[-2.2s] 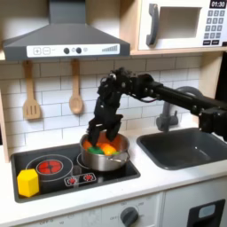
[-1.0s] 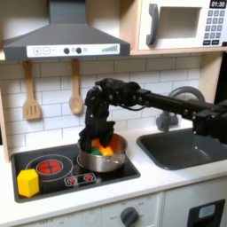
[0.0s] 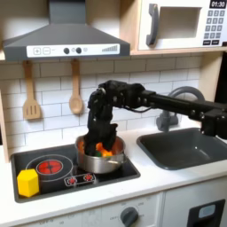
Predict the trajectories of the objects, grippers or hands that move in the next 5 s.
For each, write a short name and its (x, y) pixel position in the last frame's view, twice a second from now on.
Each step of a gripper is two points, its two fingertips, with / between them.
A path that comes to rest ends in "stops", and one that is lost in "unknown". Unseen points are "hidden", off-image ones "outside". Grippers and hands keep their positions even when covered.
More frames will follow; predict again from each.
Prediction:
gripper: (90, 156)/(104, 148) (91, 156)/(103, 147) (94, 156)/(105, 147) (98, 155)/(107, 145) (97, 155)/(106, 145) (91, 153)/(101, 144) (88, 154)/(97, 145) (88, 159)/(97, 148) (91, 160)/(99, 150) (97, 161)/(101, 156) (97, 160)/(102, 155)

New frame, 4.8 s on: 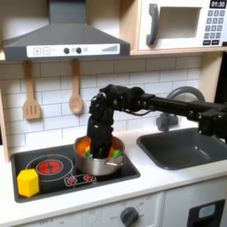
green block: (93, 156) (95, 152) (94, 144) (97, 135) (109, 126) (125, 124) (145, 127) (162, 132) (166, 144) (169, 155) (172, 164)
gripper: (97, 160)/(102, 155) (99, 155)/(103, 151) (97, 144)/(102, 139) (98, 134)/(104, 130) (106, 125)/(113, 122) (124, 119)/(131, 115) (143, 120)/(150, 117) (160, 129)/(168, 127) (169, 140)/(177, 138) (171, 144)/(179, 142) (167, 147)/(183, 144)

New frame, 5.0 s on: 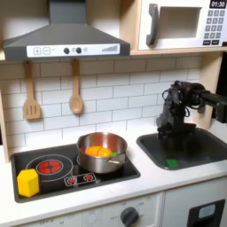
steel pot: (103, 153) (103, 153) (103, 153) (103, 153) (103, 153) (103, 153) (103, 153) (103, 153) (107, 154) (112, 153) (120, 152)
orange toy carrot: (100, 152) (100, 152) (100, 152) (100, 152) (100, 152) (100, 152) (100, 152) (102, 152) (108, 153) (116, 153) (122, 152)
gripper: (167, 147)/(183, 144) (154, 139)/(170, 136) (137, 134)/(153, 132) (123, 131)/(139, 128) (113, 131)/(128, 128) (112, 135)/(127, 131) (115, 144)/(131, 140) (119, 151)/(133, 148) (127, 151)/(129, 151) (134, 149)/(135, 149) (140, 148)/(140, 148)

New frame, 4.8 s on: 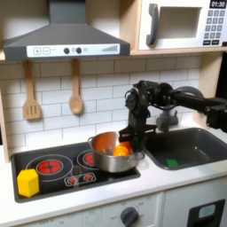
steel pot: (116, 152) (125, 152) (133, 153) (134, 153) (136, 153) stops
orange toy carrot: (121, 152) (125, 151) (132, 152) (136, 152) (139, 152) (143, 152) (140, 153) stops
gripper: (137, 148)/(137, 148) (145, 149)/(145, 149) (154, 150)/(155, 150) (157, 150)/(157, 149) (155, 149)/(163, 147) (145, 134)/(162, 130) (128, 127)/(144, 122) (111, 130)/(126, 123) (98, 136)/(111, 130) (87, 143)/(99, 135) (76, 152)/(88, 143)

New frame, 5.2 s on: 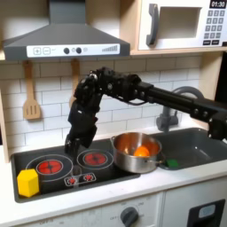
gripper: (72, 152)/(83, 144) (61, 158)/(72, 149) (54, 163)/(64, 154) (45, 167)/(55, 158) (37, 169)/(48, 160) (29, 174)/(40, 164) (26, 182)/(37, 171) (26, 182)/(38, 171) (22, 180)/(33, 168) (24, 181)/(35, 169) (24, 183)/(35, 171)

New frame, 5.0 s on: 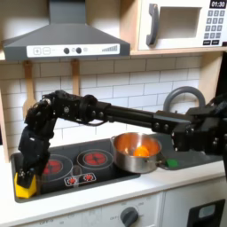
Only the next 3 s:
yellow hexagonal block: (26, 184) (24, 185) (7, 187) stops
gripper: (24, 183)/(35, 171) (25, 184)/(34, 173) (29, 178)/(32, 175) (44, 175)/(44, 175) (60, 164)/(62, 163) (73, 164)/(83, 156) (86, 153)/(98, 146)

